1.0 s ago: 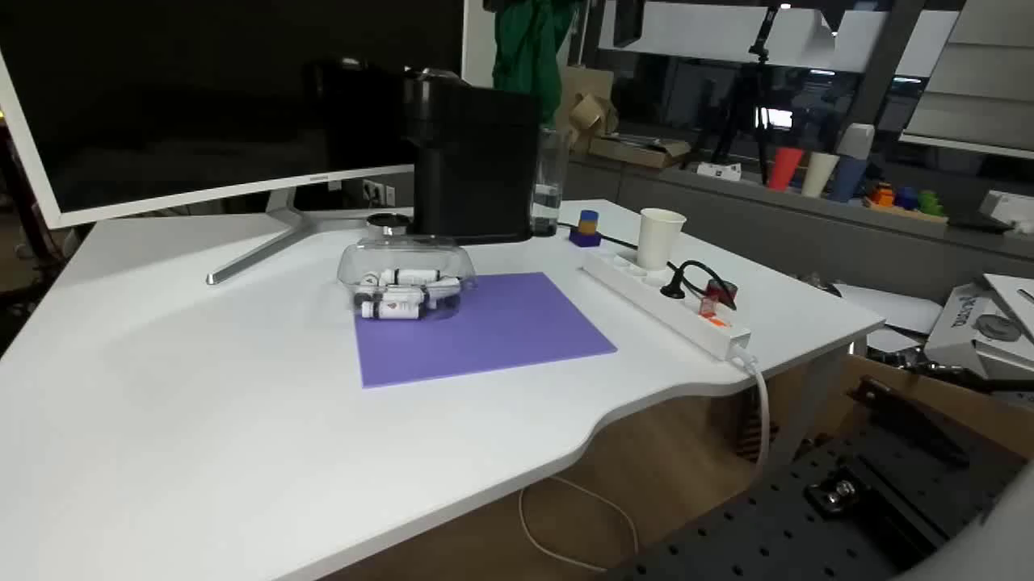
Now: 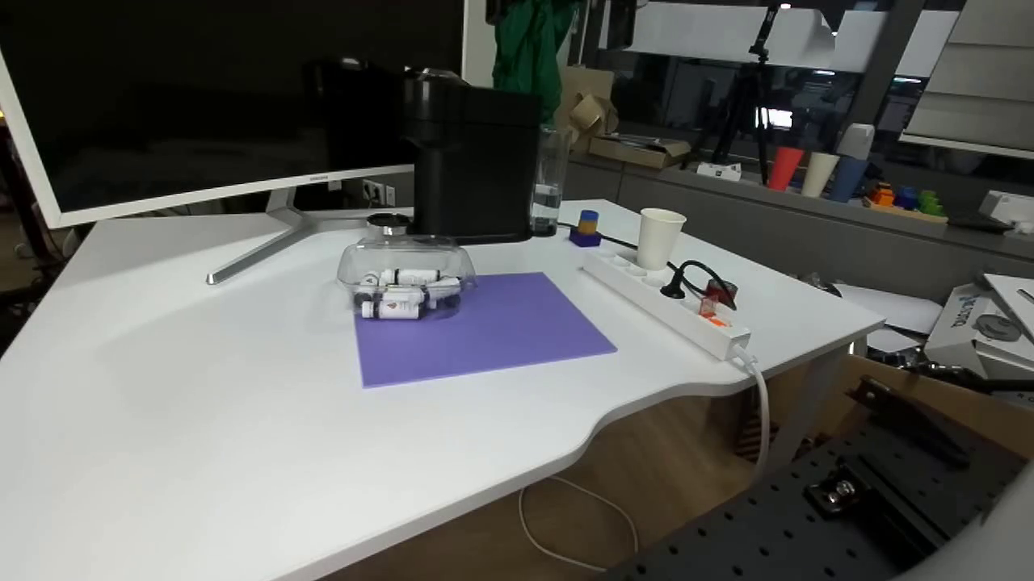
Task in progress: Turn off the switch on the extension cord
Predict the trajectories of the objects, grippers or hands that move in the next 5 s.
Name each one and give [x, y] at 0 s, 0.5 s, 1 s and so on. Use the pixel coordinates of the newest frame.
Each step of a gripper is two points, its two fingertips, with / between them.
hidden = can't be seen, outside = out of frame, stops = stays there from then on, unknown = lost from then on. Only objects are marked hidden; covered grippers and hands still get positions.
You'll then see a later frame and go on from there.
black robot gripper: [493, 19]/[619, 45] [591, 88]/[677, 86] [677, 155]/[775, 160] [696, 181]/[767, 177] [713, 208]/[762, 199] [728, 235]/[761, 230] [742, 262]/[760, 260] [736, 291]/[746, 291] [717, 312]/[726, 312] [708, 317]/[718, 317] [704, 313]/[714, 313]

